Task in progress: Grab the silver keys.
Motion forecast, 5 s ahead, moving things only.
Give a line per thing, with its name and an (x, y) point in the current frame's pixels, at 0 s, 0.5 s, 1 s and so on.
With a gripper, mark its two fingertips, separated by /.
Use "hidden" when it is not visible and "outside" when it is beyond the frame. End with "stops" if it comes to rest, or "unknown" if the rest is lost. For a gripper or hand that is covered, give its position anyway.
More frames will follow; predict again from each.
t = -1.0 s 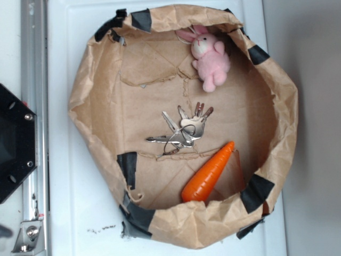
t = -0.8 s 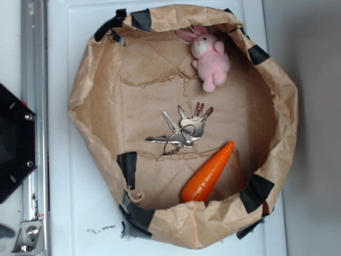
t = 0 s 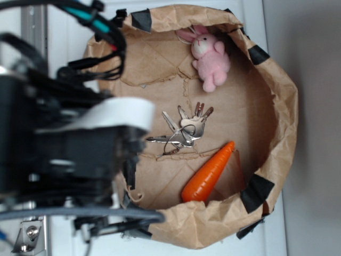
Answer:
robot's right gripper: (97, 129)/(105, 197) (146, 112)/(161, 170) (158, 111)/(169, 166) (161, 108)/(170, 163) (161, 108)/(170, 163) (169, 111)/(182, 161) (166, 106)/(185, 150) (156, 117)/(172, 160) (158, 120)/(174, 163) (154, 124)/(171, 165) (160, 134)/(168, 152)

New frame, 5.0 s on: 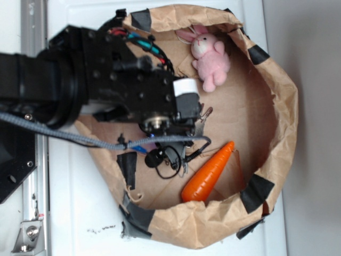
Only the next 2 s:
robot's right gripper: (160, 134)/(168, 152) (162, 138)/(167, 149) (159, 135)/(165, 147) (177, 85)/(188, 97) (163, 78)/(174, 92)

